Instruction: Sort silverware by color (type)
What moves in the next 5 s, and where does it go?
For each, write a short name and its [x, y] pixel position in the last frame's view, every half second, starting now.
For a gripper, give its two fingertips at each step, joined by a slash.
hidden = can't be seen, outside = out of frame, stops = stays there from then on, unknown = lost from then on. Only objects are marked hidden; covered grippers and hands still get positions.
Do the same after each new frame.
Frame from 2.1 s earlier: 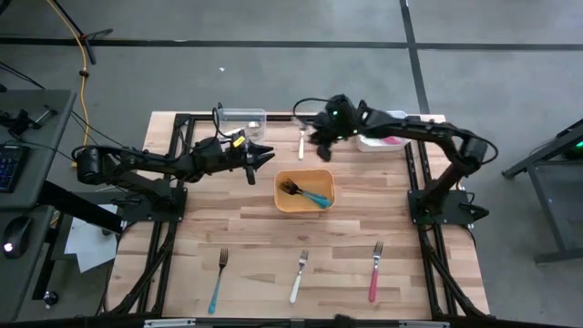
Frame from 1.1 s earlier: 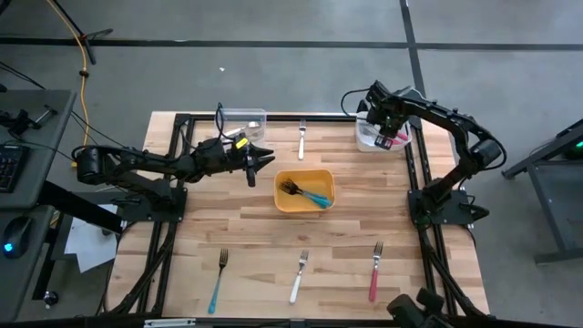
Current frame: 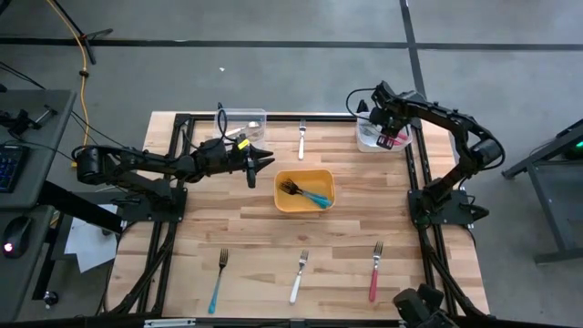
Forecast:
robot's left gripper: [273, 154]/[275, 159] [273, 154]/[275, 159] [273, 156]/[274, 161] [271, 157]/[273, 162] [267, 144]/[268, 146] [284, 133]/[285, 135] [299, 134]/[304, 139] [294, 134]/[301, 140] stops
robot's right gripper: [389, 133]/[390, 130] [388, 133]/[390, 131] [390, 131]/[393, 127] [380, 125]/[382, 122] [356, 132]/[357, 131] [335, 130]/[335, 130] stops

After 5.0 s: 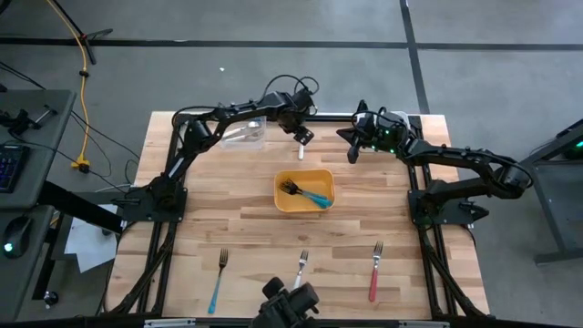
white-handled fork: [302, 139] [302, 139] [302, 139] [302, 139] [302, 139] [302, 139] [305, 139] [313, 138] [317, 138] [338, 144] [353, 148]
robot's left gripper: [293, 131]/[300, 137] [291, 131]/[295, 138] [301, 130]/[301, 130] [298, 121]/[298, 121] [274, 129]/[274, 129] [263, 131]/[263, 131] [262, 131]/[262, 131] [260, 132]/[260, 132] [260, 132]/[260, 132] [259, 134]/[259, 134] [250, 136]/[250, 136]
robot's right gripper: [337, 131]/[337, 131] [337, 133]/[337, 133] [336, 137]/[336, 137] [333, 134]/[333, 134] [314, 131]/[314, 131] [304, 134]/[309, 132] [302, 138]/[308, 136] [314, 135]/[320, 131] [314, 137]/[319, 133] [318, 135]/[318, 135] [320, 128]/[320, 128]

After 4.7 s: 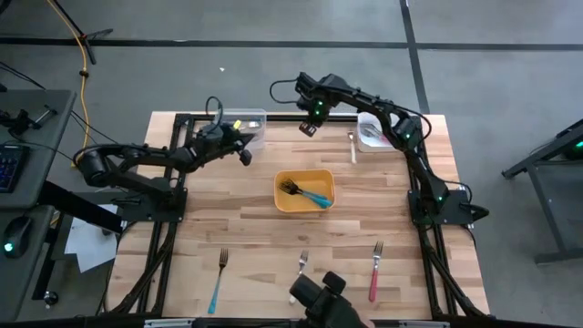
white-handled fork: [353, 148] [354, 148] [354, 148] [354, 148] [354, 148] [353, 139] [333, 153] [334, 153] [335, 153] [335, 153] hidden
robot's left gripper: [254, 135]/[254, 135] [249, 137]/[249, 137] [249, 138]/[249, 138] [249, 138]/[249, 138] [249, 138]/[249, 138] [249, 138]/[249, 138] [249, 138]/[249, 138] [249, 138]/[249, 138] [249, 138]/[249, 138] [249, 138]/[249, 138] [240, 134]/[240, 134]
robot's right gripper: [315, 127]/[315, 127] [331, 134]/[332, 133] [347, 138]/[349, 136] [348, 129]/[348, 129] [350, 129]/[350, 129] [351, 134]/[351, 134] [329, 137]/[329, 137] [330, 144]/[334, 140] [330, 151]/[333, 148] [325, 145]/[325, 144] [288, 128]/[288, 128]

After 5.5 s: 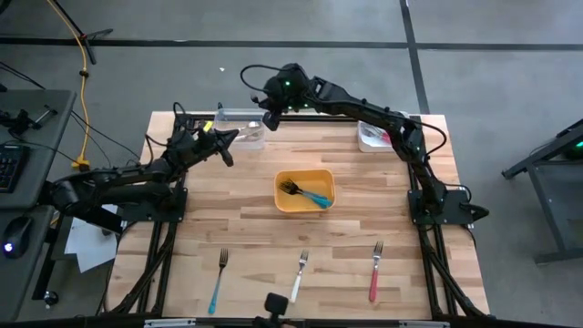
robot's left gripper: [239, 131]/[239, 131] [238, 130]/[238, 130] [238, 130]/[238, 130] [238, 130]/[238, 130] [238, 130]/[238, 130] [239, 131]/[239, 131] [242, 138]/[242, 138] [251, 152]/[251, 152] [257, 176]/[257, 177] [238, 212]/[238, 212] [221, 244]/[222, 246]
robot's right gripper: [261, 106]/[261, 106] [250, 105]/[250, 105] [248, 117]/[248, 117] [249, 122]/[249, 122] [249, 125]/[251, 121] [255, 112]/[256, 112] [266, 142]/[266, 142] [305, 171]/[305, 171] [319, 176]/[319, 176] [322, 185]/[322, 185] [322, 199]/[322, 199]

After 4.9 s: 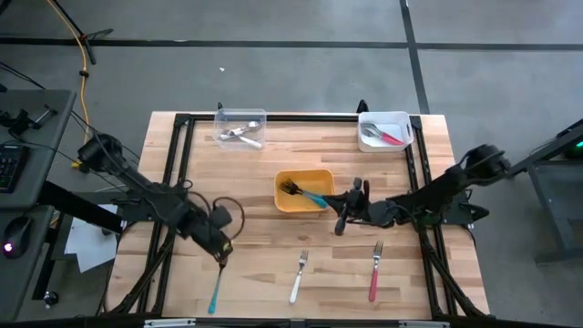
teal-handled fork: [219, 281] [219, 281] [219, 281] [219, 281] [222, 271] [245, 227] [265, 194] [294, 184] [305, 185] [304, 188] [301, 191]
robot's left gripper: [223, 238]/[223, 239] [219, 255]/[226, 261] [215, 267]/[224, 272] [214, 269]/[220, 272] [226, 266]/[227, 267] [249, 221]/[249, 222] [271, 185]/[271, 186] [303, 179]/[303, 179] [314, 181]/[314, 181] [308, 183]/[309, 183] [304, 180]/[306, 183]
robot's right gripper: [322, 197]/[322, 197] [322, 211]/[322, 211] [321, 217]/[321, 217] [321, 218]/[321, 218] [320, 213]/[320, 213] [322, 188]/[322, 188] [322, 166]/[322, 166] [335, 167]/[335, 167] [350, 170]/[350, 170] stops

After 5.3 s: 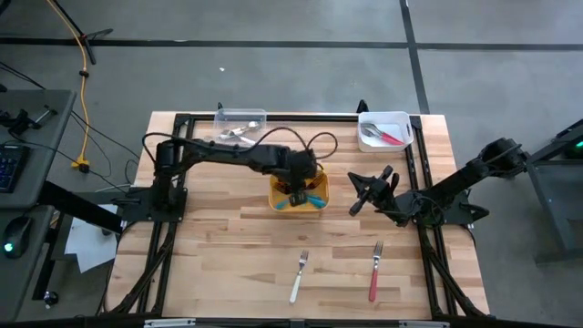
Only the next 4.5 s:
pink-handled fork: [375, 272] [375, 272] [375, 272] [375, 272] [375, 272] [375, 269] [370, 252] [353, 186] hidden hidden
robot's left gripper: [303, 182]/[303, 185] [296, 191]/[296, 191] [275, 185]/[275, 186] [272, 175]/[272, 175] stops
robot's right gripper: [348, 173]/[348, 173] [343, 179]/[343, 179] [336, 197]/[336, 197] [352, 245]/[357, 244] [371, 267]/[380, 267] [373, 266]/[378, 266] [365, 250]/[368, 249] [372, 187]/[372, 187] [379, 187]/[383, 184] [372, 192]/[380, 192]

